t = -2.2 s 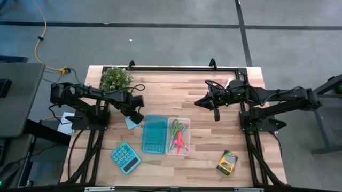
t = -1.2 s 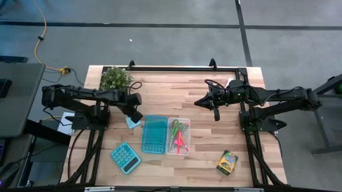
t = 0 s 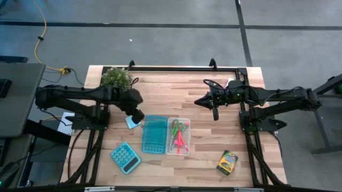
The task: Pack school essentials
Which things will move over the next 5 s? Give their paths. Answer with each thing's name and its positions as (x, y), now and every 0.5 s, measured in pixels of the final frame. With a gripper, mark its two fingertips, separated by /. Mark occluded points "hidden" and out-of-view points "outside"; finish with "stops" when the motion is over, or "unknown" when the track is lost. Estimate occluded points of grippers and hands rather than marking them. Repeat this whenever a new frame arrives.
robot's left gripper: (140, 116)/(143, 119) (131, 124)/(135, 128) (133, 124)/(135, 130) (132, 122)/(135, 129) (132, 119)/(134, 126) (133, 122)/(133, 122) (135, 122)/(135, 122) (136, 120)/(136, 120) (133, 122)/(133, 125) (130, 124)/(132, 130) (129, 121)/(135, 123)

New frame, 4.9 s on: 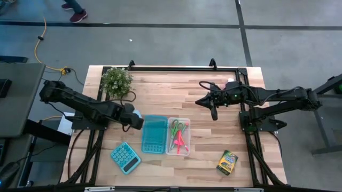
light blue sticky note pad: (135, 116) (135, 117) (136, 117) (137, 117) (138, 117) (139, 115) (142, 100) (151, 88) (159, 89) (168, 104) (172, 119)
robot's left gripper: (131, 122)/(136, 124) (127, 122)/(133, 122) (127, 124)/(133, 123) (129, 124)/(134, 123) (132, 121)/(133, 121) (133, 118)/(133, 118) (137, 104)/(137, 104) (145, 88)/(145, 88) (156, 96)/(156, 96) (160, 101)/(160, 101) (168, 112)/(168, 112)

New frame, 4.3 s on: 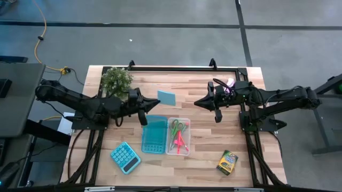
light blue sticky note pad: (166, 98) (170, 113) (175, 129) (178, 141) (174, 143) (172, 144) (172, 147) stops
robot's left gripper: (160, 101)/(160, 101) (162, 103)/(162, 103) (172, 129)/(172, 129) (172, 140)/(172, 140) (169, 138)/(169, 138) (168, 139)/(168, 139) (167, 142)/(167, 143) (169, 140)/(168, 142) (162, 122)/(162, 127) (156, 95)/(158, 101) (155, 95)/(157, 100)
robot's right gripper: (194, 104)/(194, 104) (194, 104)/(194, 104) (194, 104)/(194, 104) (194, 105)/(194, 105) (194, 104)/(194, 104) (194, 103)/(194, 103) (194, 103)/(194, 103) (194, 103)/(194, 103) (195, 101)/(195, 98) (216, 138)/(219, 134) (236, 162)/(243, 156)

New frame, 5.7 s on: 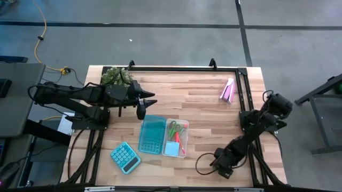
robot's right gripper: (229, 172)/(233, 164) (213, 149)/(218, 141) (212, 145)/(215, 138) (211, 152)/(212, 146) (212, 162)/(211, 157) (205, 156)/(204, 149) (208, 158)/(207, 146) (207, 156)/(213, 149) (207, 148)/(220, 150) (204, 148)/(217, 151) (202, 147)/(214, 151)

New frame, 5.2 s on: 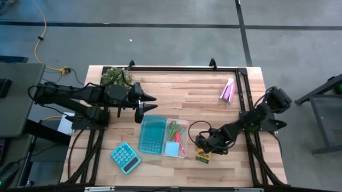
yellow and green crayon box: (205, 151) (203, 151) (202, 149) (200, 147) (200, 146) (202, 145) (204, 146) stops
robot's right gripper: (199, 147)/(212, 152) (198, 146)/(210, 150) (198, 146)/(210, 150) (197, 144)/(207, 147) (197, 145)/(207, 148) (198, 141)/(208, 144) (200, 142)/(211, 144) (203, 141)/(214, 142) (207, 145)/(209, 145) stops

